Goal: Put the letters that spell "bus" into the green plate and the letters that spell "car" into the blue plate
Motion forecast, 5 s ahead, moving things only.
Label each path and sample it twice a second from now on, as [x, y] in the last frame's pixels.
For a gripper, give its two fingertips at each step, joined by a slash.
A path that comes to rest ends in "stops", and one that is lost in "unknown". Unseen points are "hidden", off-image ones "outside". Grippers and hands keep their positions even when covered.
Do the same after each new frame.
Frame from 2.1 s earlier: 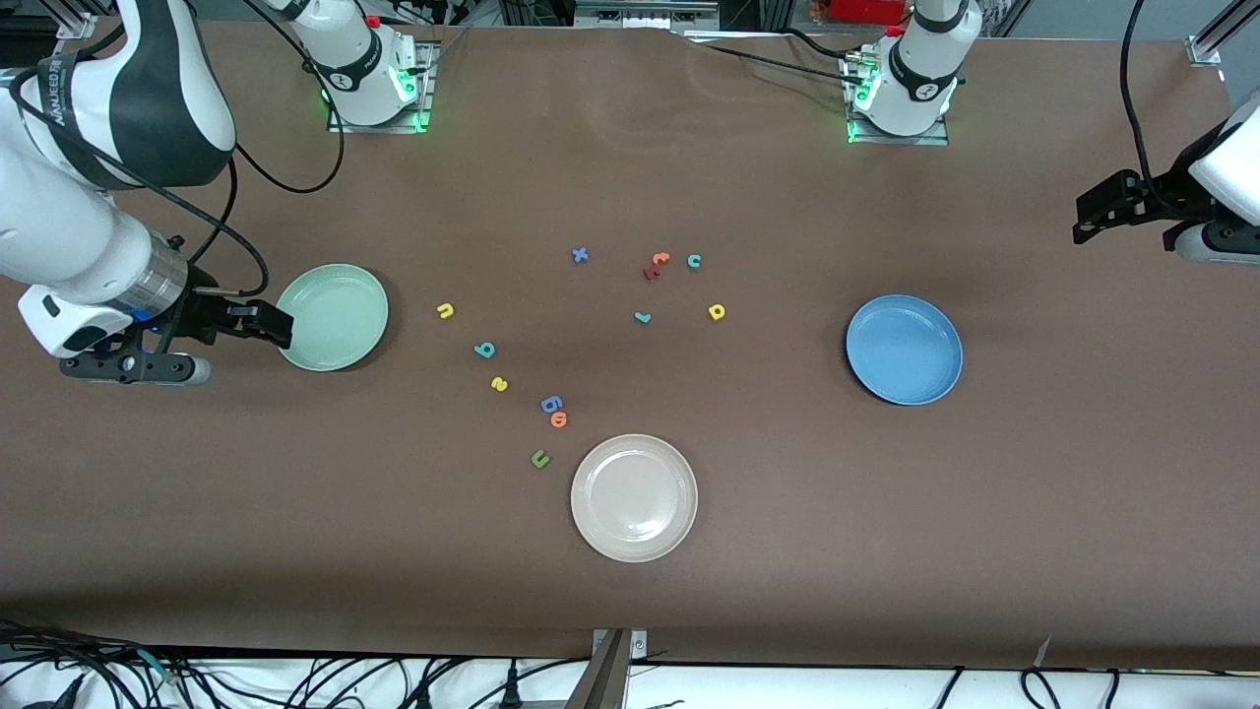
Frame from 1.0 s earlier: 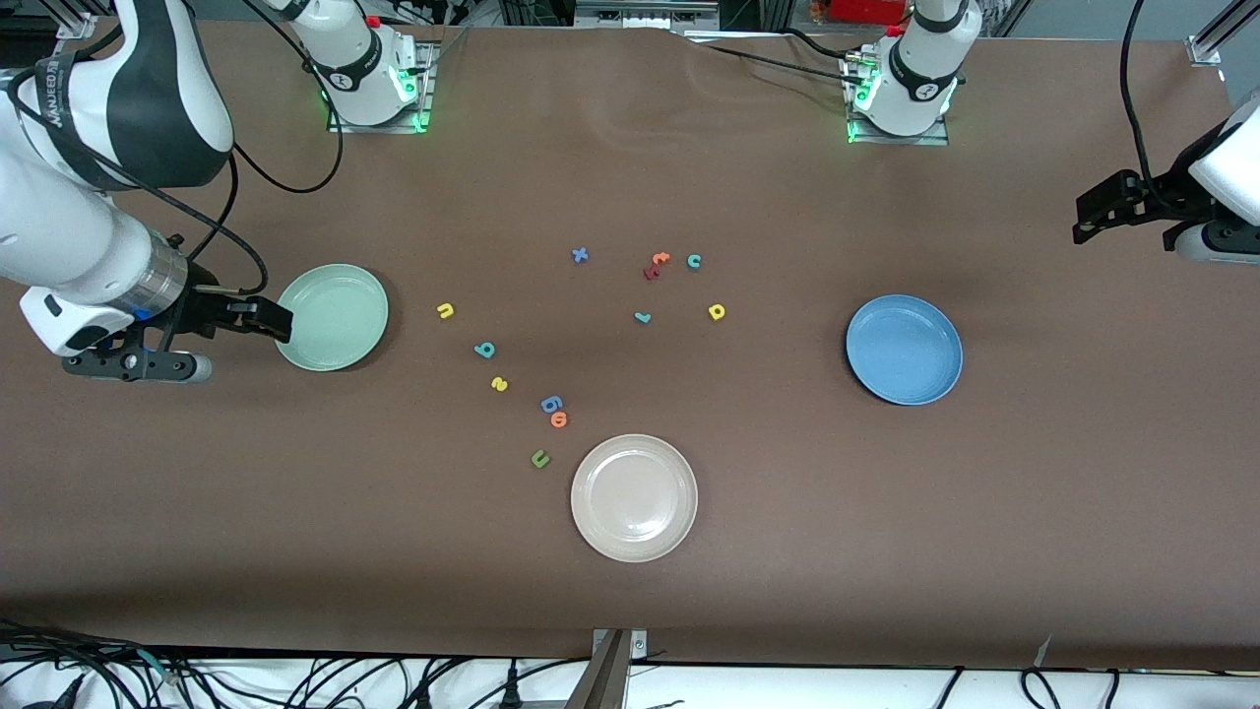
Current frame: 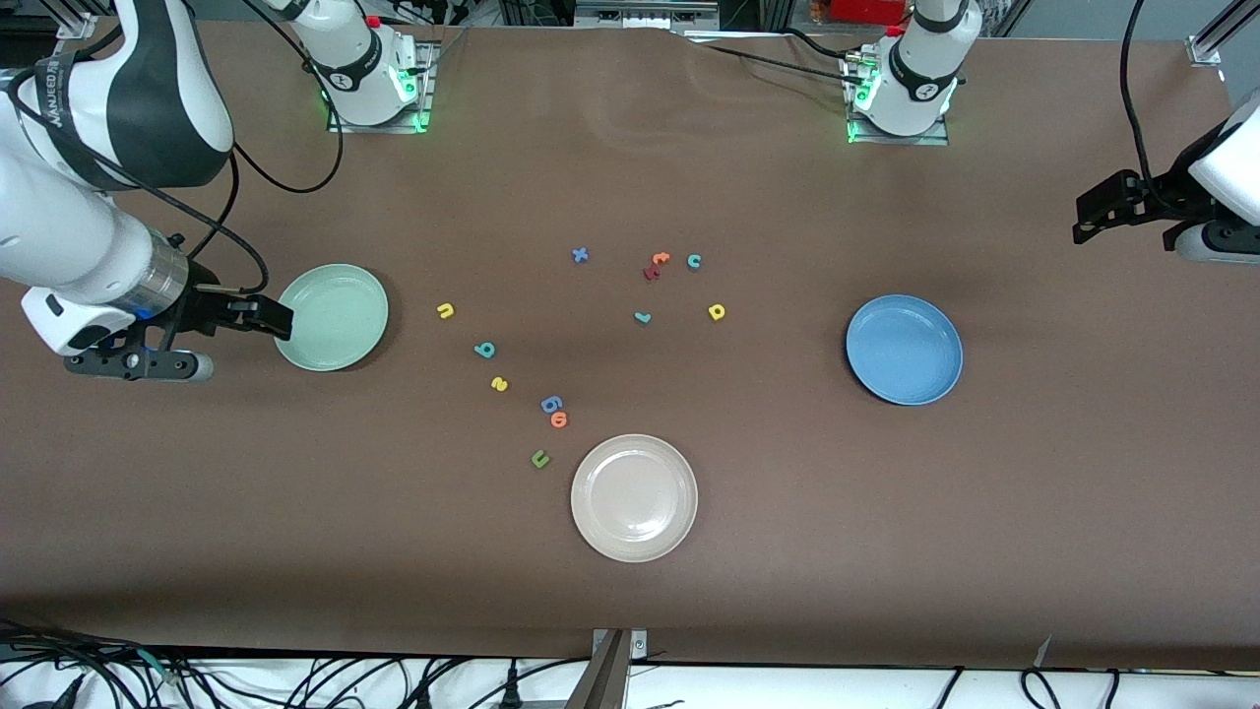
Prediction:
robot's right gripper: [217, 330]/[286, 334] [217, 330]/[286, 333] [217, 330]/[286, 333] [217, 330]/[286, 333] [217, 330]/[286, 333] [218, 329]/[287, 333] [218, 329]/[287, 333] [219, 329]/[287, 333] [246, 336]/[313, 342] [324, 337]/[387, 344] [371, 322]/[429, 326]

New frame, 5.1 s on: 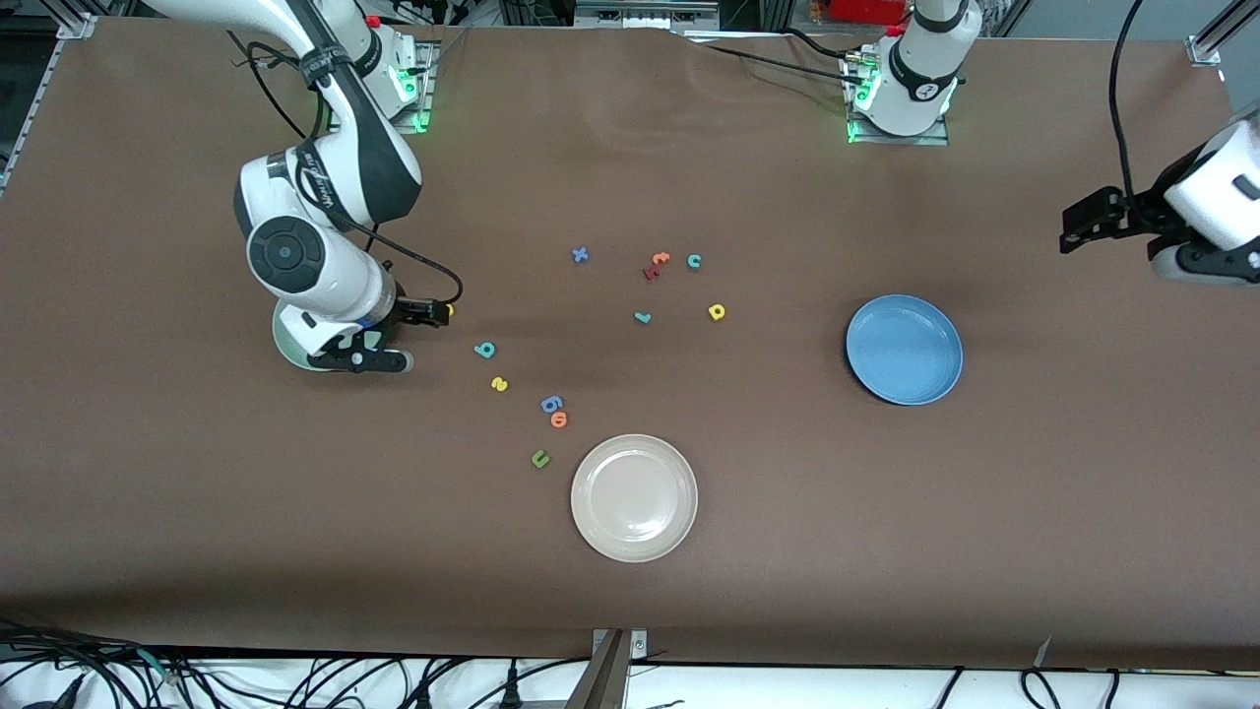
robot's left gripper: [1064, 245]/[1145, 252] [989, 276]/[1060, 286] [874, 303]/[936, 307] [758, 317]/[813, 312] [709, 301]/[757, 293] [706, 299]/[753, 290] [698, 310]/[745, 300] [695, 315]/[738, 304] [701, 315]/[732, 307] stops
robot's right gripper: [378, 317]/[435, 321] [413, 312]/[463, 313] [419, 310]/[466, 310] [426, 315]/[469, 314] [432, 316]/[465, 314] [436, 316]/[464, 313] [443, 316]/[456, 315] [413, 320]/[426, 319] [319, 319]/[334, 320] [308, 316]/[322, 317] [293, 321]/[334, 323]

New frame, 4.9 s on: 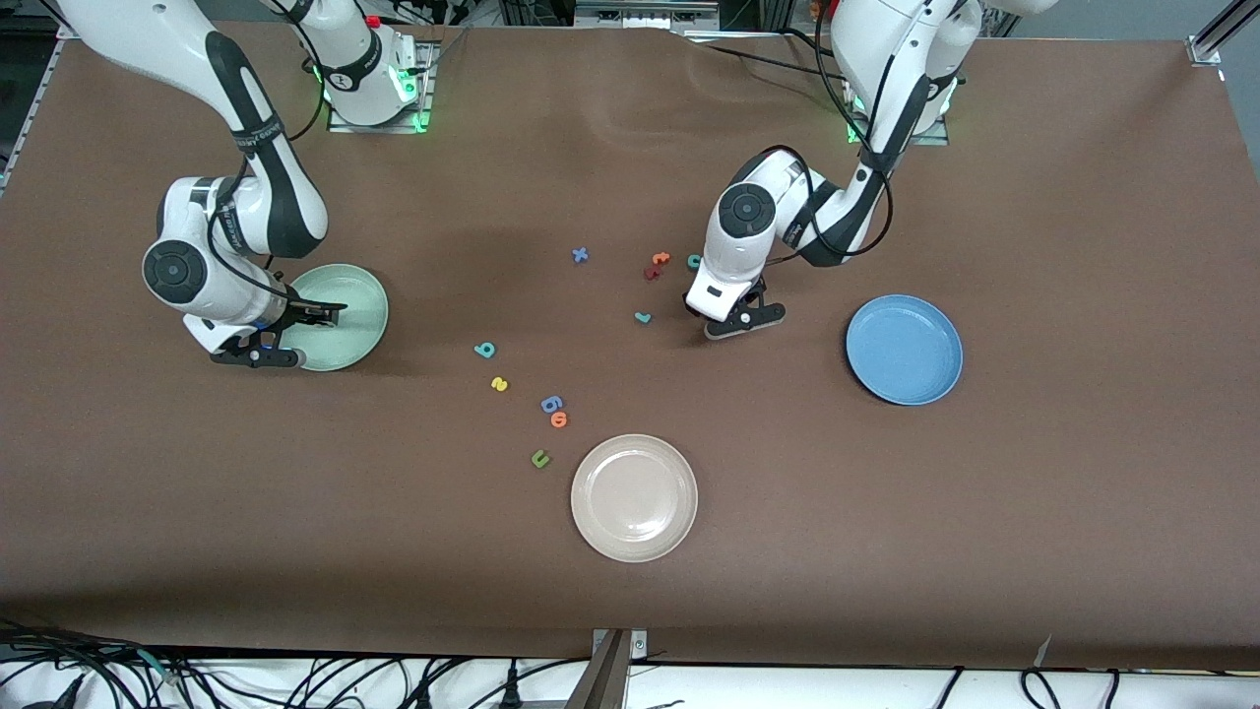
robot's left gripper: [707, 314]/[727, 309] [709, 313]/[723, 310] [709, 314]/[724, 310] [760, 326]/[776, 323] [830, 338]/[847, 340] [880, 334]/[897, 338] [879, 334]/[900, 339] [845, 320]/[896, 331] [721, 264]/[771, 272] [677, 255]/[725, 267] [679, 257]/[725, 269]
robot's right gripper: [297, 319]/[330, 321] [332, 325]/[386, 330] [427, 322]/[474, 337] [460, 332]/[502, 350] [463, 333]/[502, 351] [477, 344]/[494, 351] [472, 343]/[489, 351] [395, 319]/[415, 327] [328, 298]/[348, 304] [325, 296]/[348, 302] [305, 300]/[357, 312]

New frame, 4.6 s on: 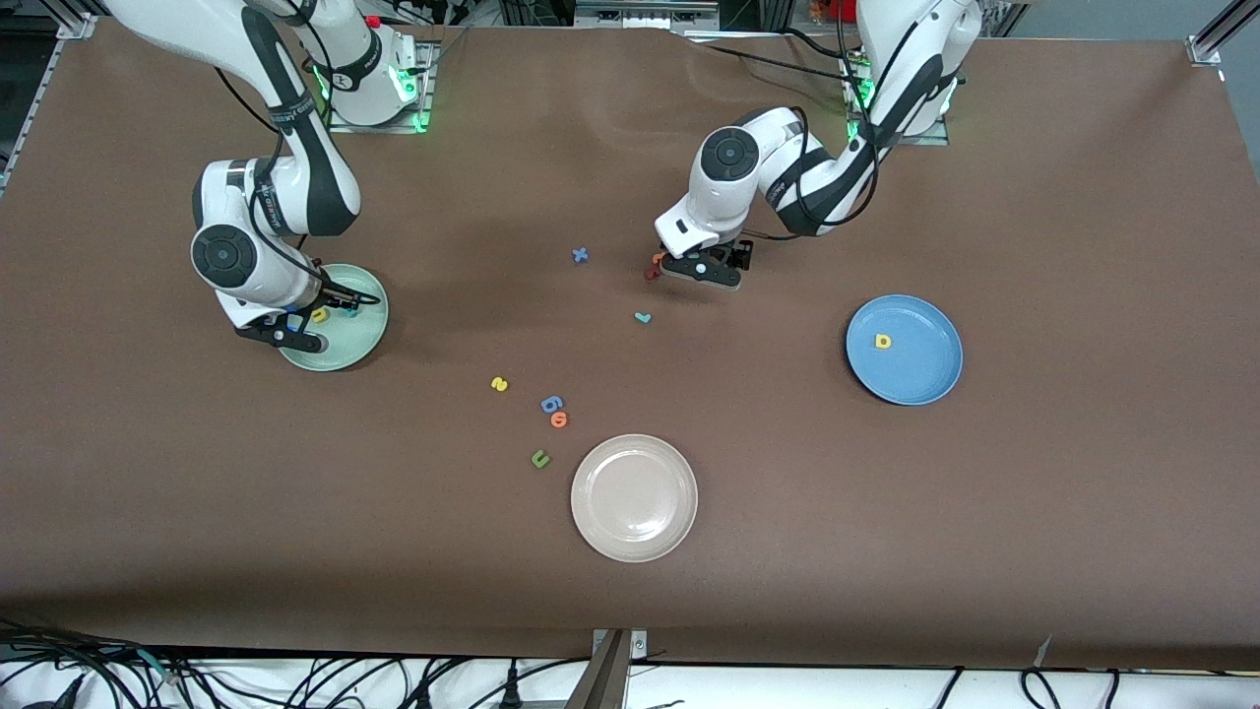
robot's left gripper: [678, 257]/[725, 268] [679, 257]/[725, 269] [680, 261]/[723, 272] [679, 259]/[713, 267] [681, 259]/[705, 265] [683, 260]/[700, 264] [684, 260]/[698, 263] [685, 260]/[697, 263] [696, 267]/[708, 269] [758, 300]/[771, 303] [839, 334]/[853, 339]
robot's right gripper: [323, 296]/[350, 303] [306, 302]/[358, 314] [361, 332]/[413, 349] [430, 370]/[477, 392] [465, 380]/[510, 401] [472, 377]/[515, 398] [488, 379]/[516, 392] [493, 383]/[506, 389] [397, 332]/[413, 339] [320, 305]/[335, 310] [326, 294]/[341, 297]

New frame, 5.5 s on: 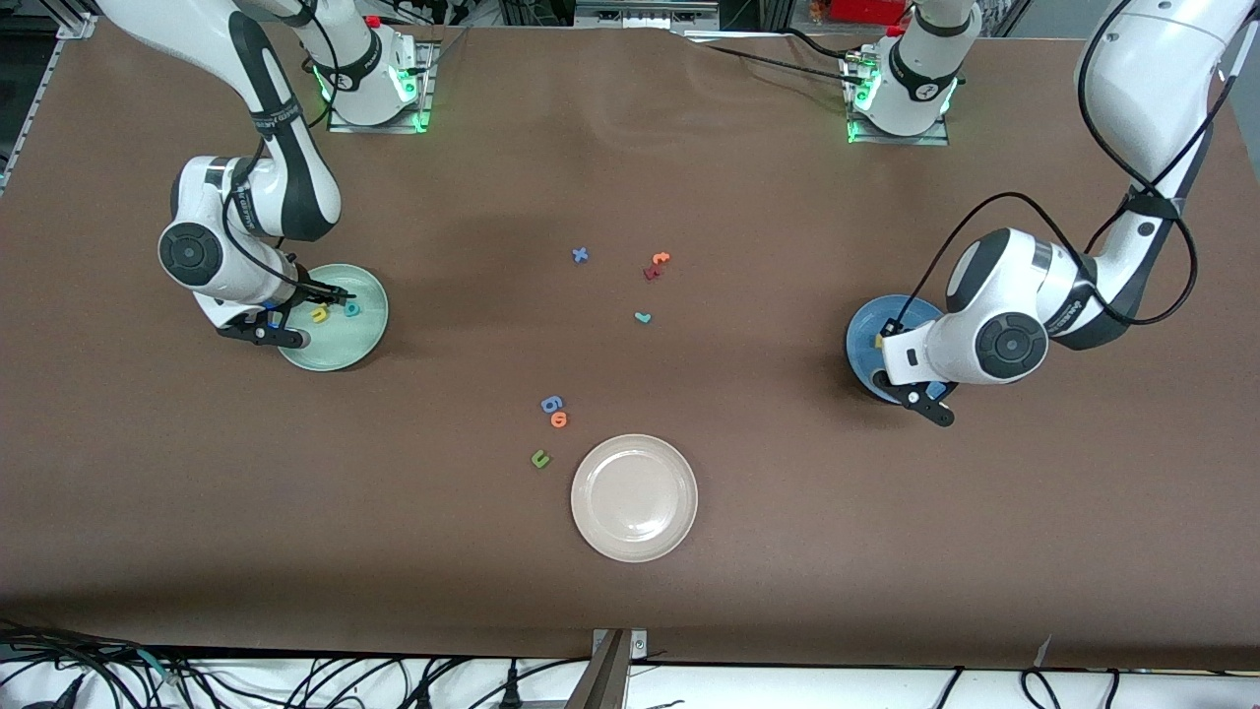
robot's left gripper: [898, 346]/[911, 353] [896, 349]/[924, 366] [816, 331]/[865, 352] [689, 315]/[742, 321] [640, 327]/[686, 311] [627, 322]/[665, 295] [623, 322]/[657, 292] [622, 329]/[655, 298] [623, 330]/[649, 305] stops
robot's right gripper: [303, 292]/[337, 299] [262, 290]/[318, 300] [195, 308]/[263, 319] [217, 321]/[287, 329] [196, 348]/[265, 356] [154, 332]/[226, 339] [174, 328]/[245, 333] stops

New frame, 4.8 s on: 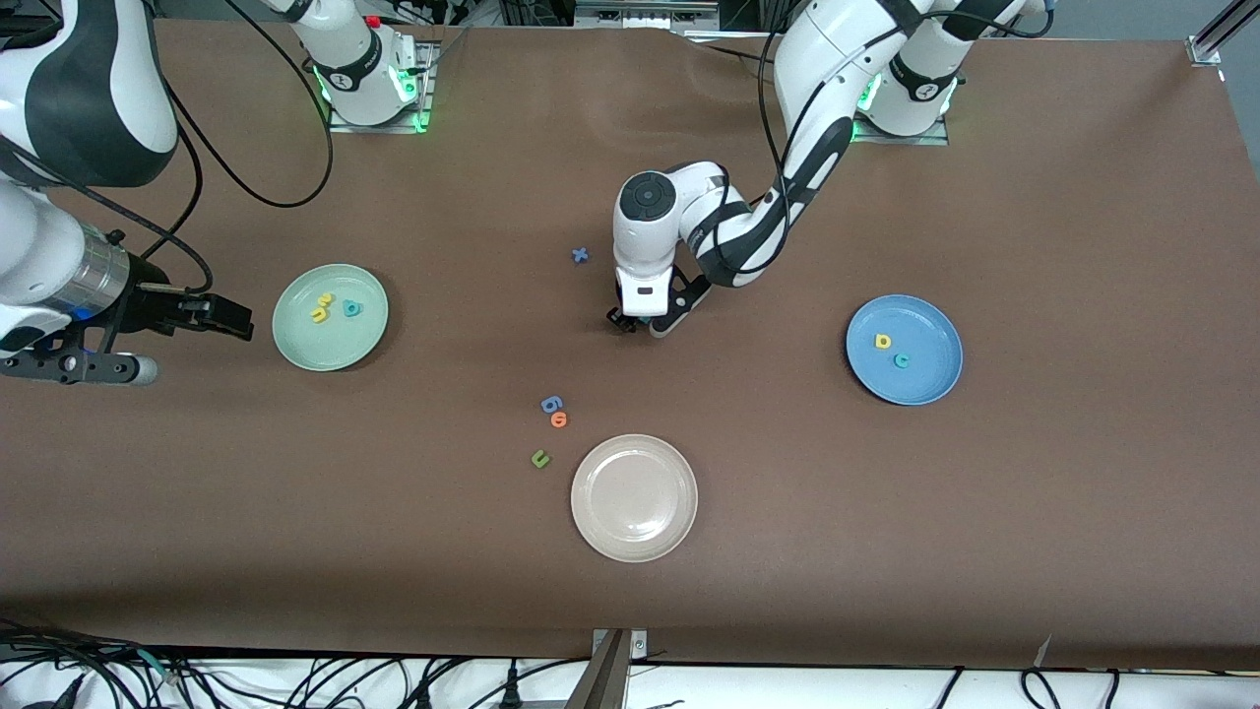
robot's left gripper: [629, 326]/[647, 309] [633, 325]/[650, 310] [635, 325]/[650, 311] [639, 322]/[649, 312] [641, 320]/[648, 313] [641, 320]/[648, 313] [651, 319]/[659, 312] [687, 326]/[695, 321] [779, 352]/[790, 348] [869, 368]/[881, 368] [914, 353]/[926, 356]

